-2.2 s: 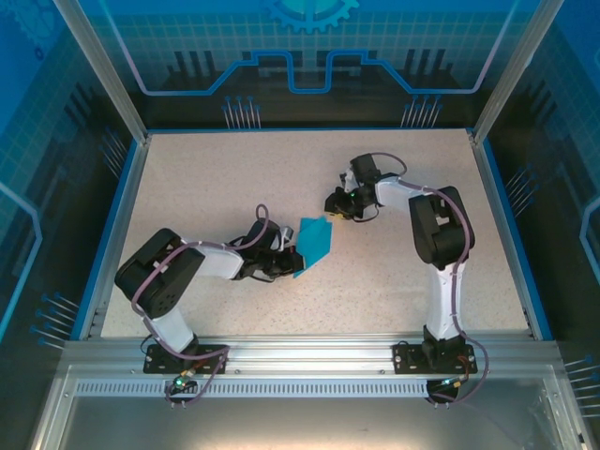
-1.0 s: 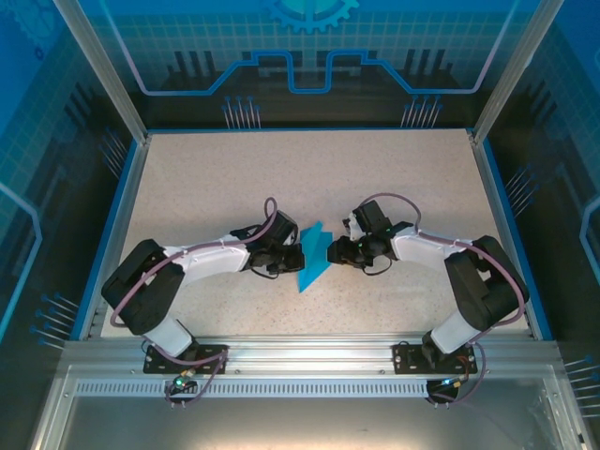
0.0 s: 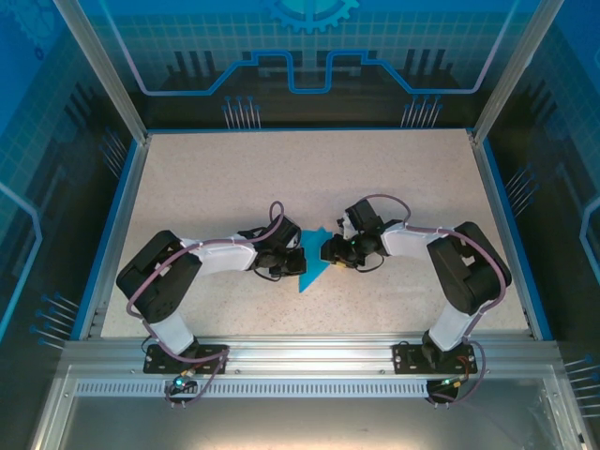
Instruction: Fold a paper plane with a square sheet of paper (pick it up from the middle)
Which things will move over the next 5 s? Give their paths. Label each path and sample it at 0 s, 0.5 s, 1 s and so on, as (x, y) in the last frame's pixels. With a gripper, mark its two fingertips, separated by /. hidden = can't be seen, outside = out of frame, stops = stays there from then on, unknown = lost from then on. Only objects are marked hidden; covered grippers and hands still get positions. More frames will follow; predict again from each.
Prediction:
blue folded paper: (314, 254) (315, 254) (315, 253) (314, 253) (313, 252) (317, 256) (323, 260) (328, 264) (334, 258) (335, 257) (329, 263)
robot's left gripper: (301, 270)/(303, 270) (302, 271)/(304, 270) (303, 271)/(304, 271) (302, 271)/(303, 271) (302, 271)/(303, 271) (298, 268)/(302, 266) (274, 259)/(281, 256) (254, 264)/(263, 261) (251, 266)/(261, 263) (249, 266)/(259, 262) (242, 265)/(254, 260)
robot's right gripper: (322, 258)/(332, 262) (318, 256)/(328, 260) (314, 256)/(323, 260) (311, 255)/(318, 258) (310, 255)/(315, 257) (317, 254)/(319, 255) (337, 247)/(341, 246) (327, 267)/(333, 264) (314, 270)/(316, 268) (344, 249)/(345, 249) (325, 265)/(328, 263)

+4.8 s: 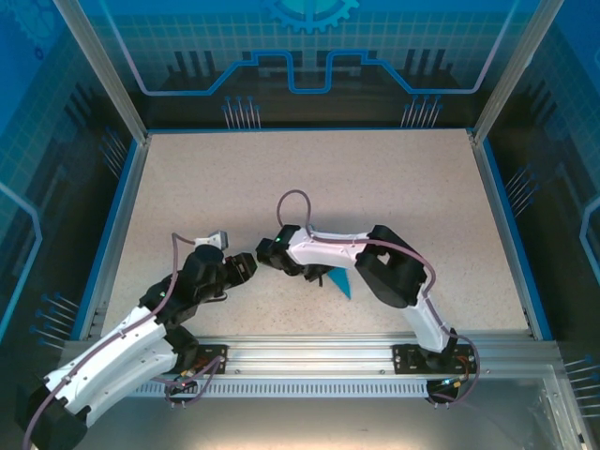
robot's left gripper: (242, 264)/(253, 259) (257, 269)/(269, 265) (304, 271)/(306, 271) (309, 276)/(310, 275) (306, 275)/(306, 275) (303, 276)/(304, 276) (302, 275)/(303, 275) (305, 272)/(305, 272) (314, 274)/(314, 274) (321, 273)/(321, 272) (322, 274)/(323, 274)
robot's right gripper: (332, 261)/(334, 260) (323, 260)/(326, 260) (322, 272)/(331, 274) (322, 275)/(335, 276) (316, 277)/(334, 275) (317, 281)/(336, 277) (324, 278)/(334, 276) (323, 274)/(330, 275) (321, 275)/(330, 277) (326, 276)/(336, 278) (334, 274)/(340, 275)

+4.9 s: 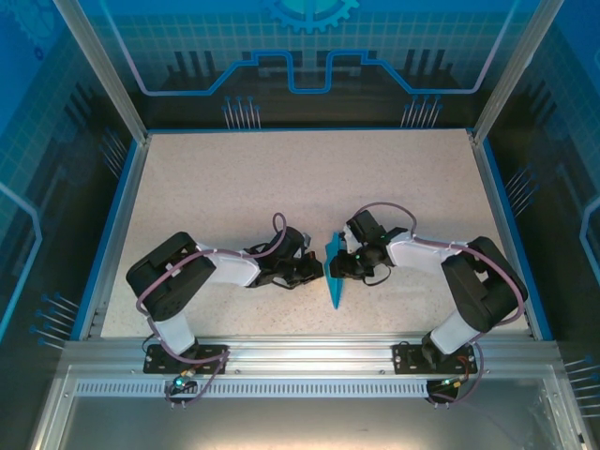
blue folded paper: (334, 267) (344, 251) (329, 262) (311, 266) (307, 266) (307, 266) (307, 266) (305, 266) (304, 265) (310, 262) (312, 262)
robot's left gripper: (322, 274)/(323, 274) (312, 263)/(313, 262) (270, 261)/(271, 261) (258, 265)/(258, 265) (260, 270)/(261, 269) (265, 273)/(266, 272) (275, 269)/(276, 269) (275, 268)/(277, 267) (275, 267)/(277, 266) (281, 269)/(284, 268) (310, 258)/(312, 257)
robot's right gripper: (332, 275)/(339, 275) (342, 257)/(347, 257) (331, 268)/(336, 265) (304, 279)/(323, 269) (305, 277)/(325, 270) (316, 273)/(338, 270) (316, 274)/(339, 272) (313, 284)/(336, 281) (312, 282)/(324, 281) (320, 278)/(320, 278) (323, 277)/(324, 278)

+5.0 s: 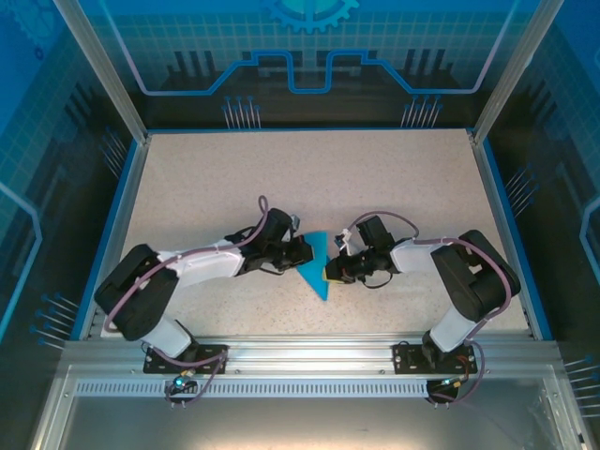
blue folded paper: (312, 262) (320, 264) (327, 266) (331, 267) (331, 265) (330, 264) (329, 263) (327, 262) (328, 262) (334, 261) (334, 261)
robot's left gripper: (311, 257)/(312, 257) (330, 254)/(331, 254) (332, 261)/(333, 261) (335, 261)/(335, 260) (335, 261)/(335, 261) (323, 256)/(334, 253) (311, 277)/(325, 270) (304, 278)/(319, 269) (314, 275)/(325, 268) (327, 266)/(328, 265) (328, 264)/(329, 263)
robot's right gripper: (323, 278)/(324, 278) (328, 279)/(333, 281) (334, 279)/(344, 281) (344, 275)/(348, 276) (344, 278)/(347, 278) (344, 277)/(347, 278) (342, 276)/(345, 277) (342, 276)/(345, 277) (342, 276)/(345, 277) (342, 276)/(346, 277) (346, 270)/(358, 271)

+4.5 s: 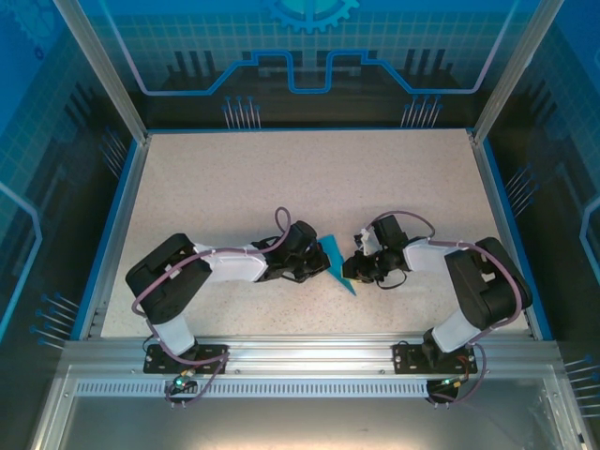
robot's left gripper: (327, 266)/(328, 265) (328, 264)/(329, 263) (327, 264)/(328, 264) (328, 264)/(329, 264) (328, 265)/(328, 264) (313, 261)/(327, 255) (306, 265)/(325, 255) (310, 268)/(321, 262) (314, 265)/(315, 264) (315, 264)/(315, 263) (308, 264)/(318, 258)
robot's right gripper: (342, 276)/(345, 277) (347, 270)/(358, 271) (335, 288)/(348, 279) (333, 286)/(344, 276) (338, 278)/(340, 276) (334, 281)/(335, 280) (334, 282)/(335, 281) (332, 284)/(335, 282) (328, 286)/(336, 279) (327, 283)/(332, 278) (329, 282)/(330, 281)

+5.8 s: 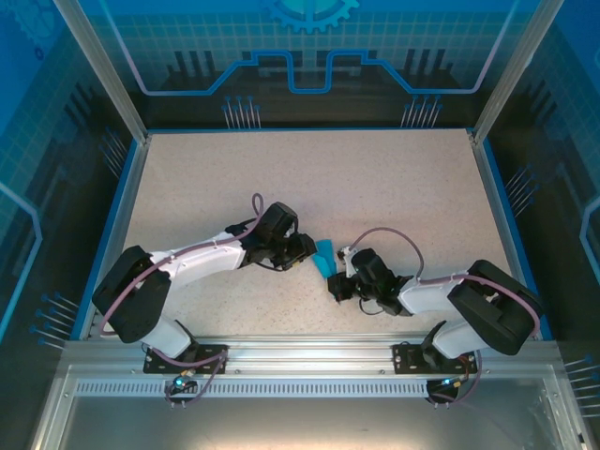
robot's left gripper: (301, 260)/(313, 253) (315, 265)/(325, 260) (324, 264)/(334, 259) (327, 263)/(338, 257) (326, 267)/(336, 262) (327, 266)/(337, 262) (328, 265)/(339, 261) (329, 265)/(339, 261) (326, 267)/(337, 262) (328, 260)/(341, 254) (328, 264)/(339, 260)
robot's right gripper: (328, 281)/(328, 281) (331, 280)/(331, 280) (331, 281)/(332, 281) (332, 280)/(332, 280) (329, 278)/(333, 280) (340, 286)/(346, 288) (342, 291)/(345, 292) (337, 295)/(338, 295) (335, 297)/(336, 297) (339, 296)/(339, 296) (338, 292)/(342, 293)

